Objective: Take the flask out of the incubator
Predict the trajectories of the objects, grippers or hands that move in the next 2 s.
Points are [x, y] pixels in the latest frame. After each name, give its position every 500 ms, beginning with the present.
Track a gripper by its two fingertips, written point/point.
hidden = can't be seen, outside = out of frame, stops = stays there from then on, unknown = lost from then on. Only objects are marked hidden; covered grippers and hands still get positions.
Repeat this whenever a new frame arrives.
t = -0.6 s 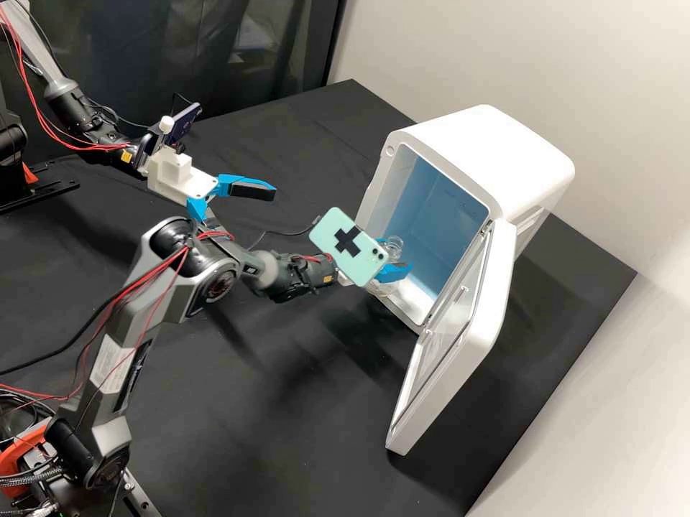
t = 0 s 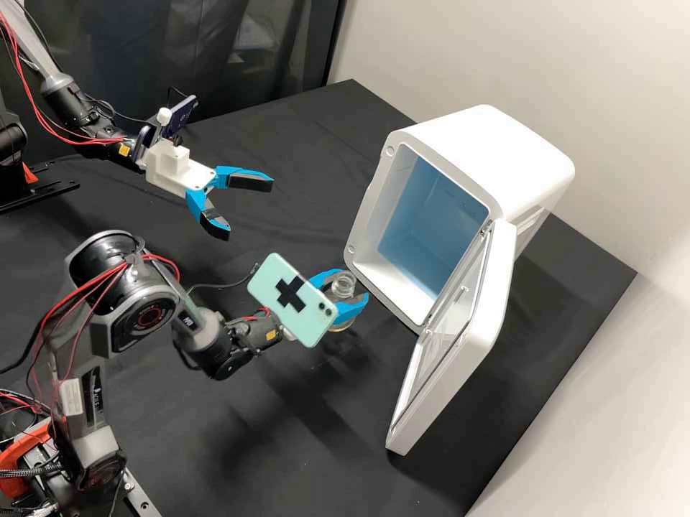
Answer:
clear glass flask: [340, 306] [320, 323] [312, 330] stops
robot's left gripper: [216, 229]/[261, 181] [214, 229]/[258, 181] [215, 237]/[257, 187] [207, 298]/[256, 239] [219, 299]/[263, 240]
robot's right gripper: [362, 301]/[345, 282] [334, 327]/[318, 308] [332, 329]/[315, 310] [333, 327]/[317, 308] [346, 345]/[302, 293]

